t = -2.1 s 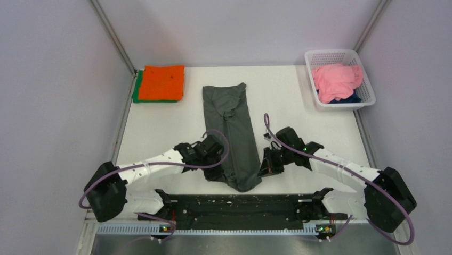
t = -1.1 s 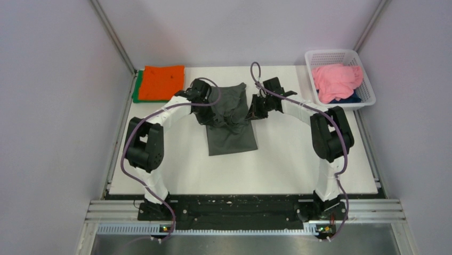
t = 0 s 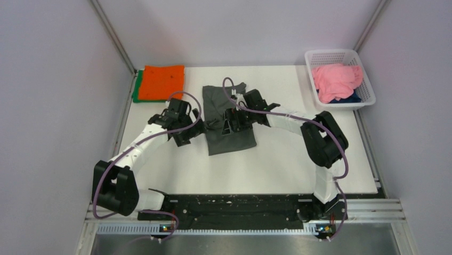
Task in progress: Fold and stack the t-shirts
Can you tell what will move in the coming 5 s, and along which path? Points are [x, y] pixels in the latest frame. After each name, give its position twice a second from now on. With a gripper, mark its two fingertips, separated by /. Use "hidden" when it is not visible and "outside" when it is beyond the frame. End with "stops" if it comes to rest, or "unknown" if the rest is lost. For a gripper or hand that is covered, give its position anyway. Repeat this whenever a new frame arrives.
dark grey t-shirt: [228, 120] [227, 118] [227, 118] [227, 118] [227, 118] [229, 126] [233, 133] [234, 130] [234, 124] [234, 120] [234, 120]
robot's left gripper: [190, 142]/[207, 132] [188, 153]/[204, 142] [191, 154]/[208, 144] [205, 157]/[213, 152] [213, 153]/[213, 153] [212, 164]/[212, 164] [214, 149]/[214, 149] [217, 121]/[217, 121] [212, 106]/[212, 106] [215, 105]/[215, 105] [205, 102]/[219, 93]
robot's right gripper: [222, 134]/[235, 131] [214, 119]/[229, 116] [222, 102]/[238, 100] [248, 129]/[261, 130] [250, 141]/[256, 142] [253, 155]/[253, 155] [254, 147]/[254, 147] [262, 132]/[262, 132] [259, 110]/[259, 110] [257, 104]/[257, 105] [253, 94]/[266, 99]

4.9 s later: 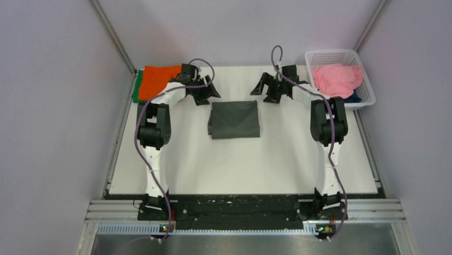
dark grey t-shirt: [234, 120] [234, 120] [235, 120] [235, 118] [206, 108] [181, 80] [174, 69] [167, 77] [160, 79] stops
robot's left gripper: [210, 103]/[219, 97] [206, 114]/[222, 107] [215, 121]/[228, 117] [224, 118]/[224, 118] [194, 104]/[194, 104] [175, 75]/[175, 75] [172, 60]/[172, 60] [161, 67]/[161, 67] [148, 72]/[149, 72] [136, 70]/[153, 70] [151, 88]/[168, 86]
robot's right gripper: [251, 95]/[263, 101] [256, 110]/[269, 115] [264, 119]/[279, 122] [268, 123]/[284, 125] [271, 123]/[288, 124] [273, 122]/[290, 124] [274, 122]/[291, 124] [275, 123]/[293, 126] [275, 123]/[293, 126] [274, 123]/[293, 126] [277, 120]/[295, 123]

